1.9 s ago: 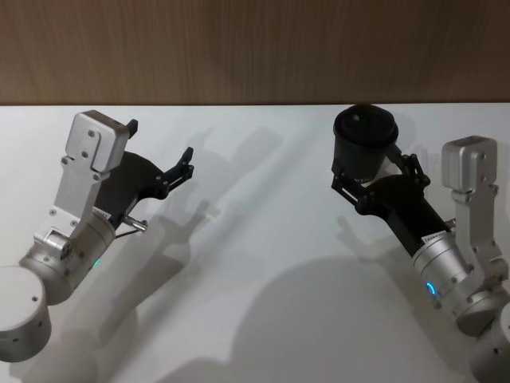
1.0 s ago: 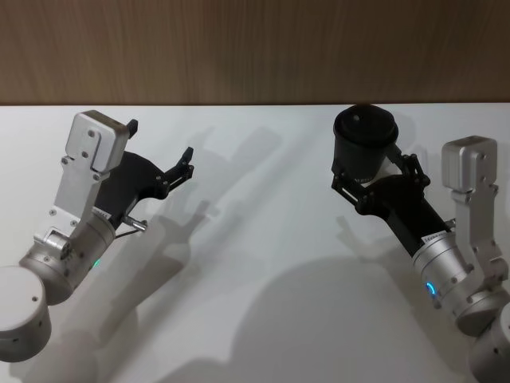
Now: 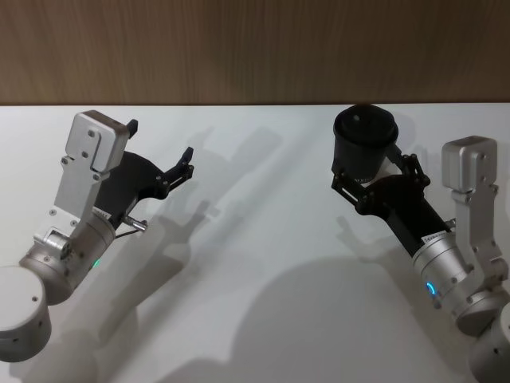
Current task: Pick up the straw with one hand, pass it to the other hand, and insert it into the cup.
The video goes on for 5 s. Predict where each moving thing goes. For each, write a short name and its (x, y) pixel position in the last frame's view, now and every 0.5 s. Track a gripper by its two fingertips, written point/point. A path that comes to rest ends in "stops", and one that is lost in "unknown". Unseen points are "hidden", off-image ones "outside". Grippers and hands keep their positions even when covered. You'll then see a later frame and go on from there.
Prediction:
robot's right gripper: (338, 162)/(391, 147) (338, 162)/(391, 147) (338, 162)/(391, 147) (338, 162)/(391, 147) (338, 162)/(391, 147) (342, 162)/(396, 148) (362, 157)/(416, 143) (381, 162)/(437, 149) (396, 179)/(451, 170) (399, 190)/(452, 182) (400, 193)/(452, 187)

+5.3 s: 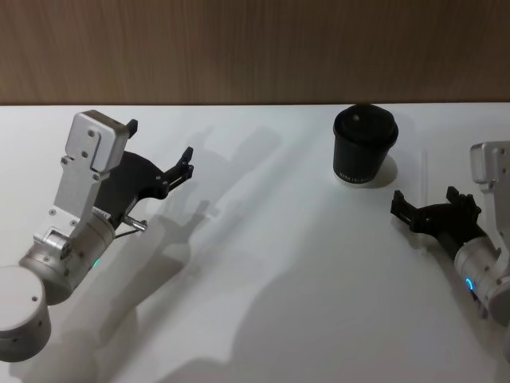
white straw: (424, 201) (424, 201) (424, 201) (424, 201) (424, 201) (422, 200) (425, 188) (439, 160) (451, 130) (437, 113) (408, 105)
robot's right gripper: (399, 195)/(451, 190) (398, 200)/(449, 195) (398, 200)/(448, 196) (400, 199)/(444, 196) (411, 198)/(432, 197) (421, 199)/(425, 199) (425, 193)/(427, 193) (441, 166)/(443, 165) (454, 137)/(456, 136) (445, 121)/(447, 119) (420, 106)/(422, 104)

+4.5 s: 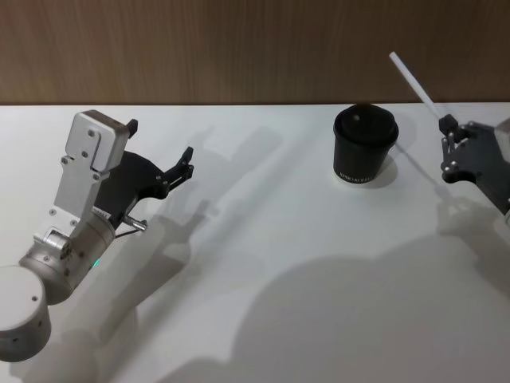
white straw: (437, 113) (408, 105) (379, 96) (359, 91) (352, 90) stops
robot's left gripper: (135, 122)/(188, 150) (135, 122)/(188, 150) (135, 122)/(188, 150) (135, 122)/(188, 150) (137, 121)/(190, 149) (150, 108)/(203, 134) (181, 103)/(230, 125) (222, 102)/(266, 118) (250, 95)/(289, 103) (266, 92)/(302, 93) (278, 81)/(311, 75)
robot's right gripper: (445, 121)/(447, 119) (420, 106)/(422, 104) (386, 98)/(388, 96) (369, 97)/(370, 95) (363, 97)/(365, 95) stops

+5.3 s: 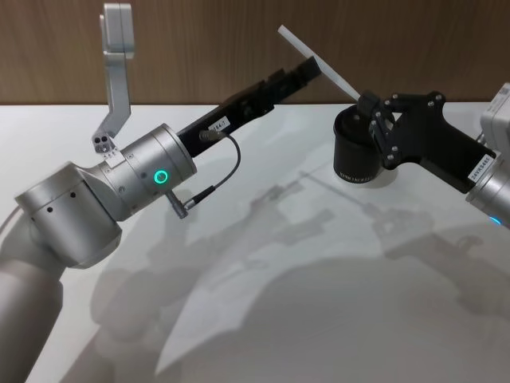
white straw: (349, 89) (349, 89) (349, 89) (349, 89) (350, 89) (349, 88) (349, 88) (349, 85) (354, 69) (354, 53) (349, 42)
robot's left gripper: (286, 74)/(316, 64) (300, 71)/(325, 54) (313, 62)/(334, 41) (316, 55)/(334, 33) (321, 48)/(330, 36) (321, 46)/(323, 43) (321, 45)/(322, 45) (321, 44)/(321, 43) (327, 26)/(328, 25) (335, 5)/(336, 5) outside
robot's right gripper: (362, 97)/(363, 95) (362, 97)/(363, 95) (362, 97)/(363, 95) (362, 97)/(363, 95) (362, 97)/(363, 95) (362, 97)/(363, 95) (361, 97)/(363, 95) (350, 105)/(368, 83) (339, 117)/(378, 71) stops

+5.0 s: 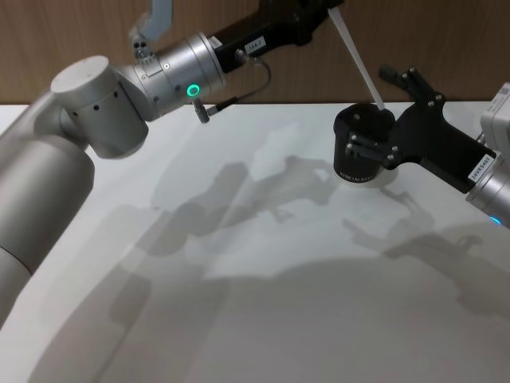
white straw: (349, 42) (341, 20) (348, 22) (355, 33) (360, 38) (365, 39) (370, 41) (372, 46) (373, 51) (373, 57) (371, 71)
robot's left gripper: outside outside outside outside/(376, 1) (379, 3)/(380, 5) (383, 7)/(384, 9) (390, 7)/(391, 9) (391, 15)/(392, 17) (393, 17)/(394, 19) (392, 24)/(393, 25) (392, 38)/(393, 39)

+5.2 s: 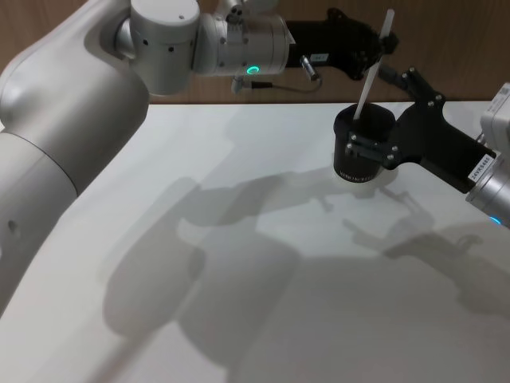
white straw: (370, 77) (366, 81) (363, 85) (360, 87) (359, 99) (359, 102) stops
robot's left gripper: (392, 40)/(393, 42) (392, 44)/(393, 46) (386, 49)/(387, 50) (378, 53)/(379, 54) (375, 51)/(382, 59) (369, 42)/(391, 68) (361, 36)/(393, 73) (361, 34)/(393, 71) (361, 34)/(393, 71) (359, 35)/(391, 72) (353, 43)/(385, 80)
robot's right gripper: (338, 121)/(381, 68) (338, 121)/(381, 68) (338, 121)/(381, 68) (338, 121)/(381, 68) (338, 121)/(381, 68) (338, 121)/(381, 68) (338, 121)/(381, 68) (338, 121)/(381, 68) (347, 112)/(393, 60) (388, 78)/(443, 31) (406, 63)/(464, 25)

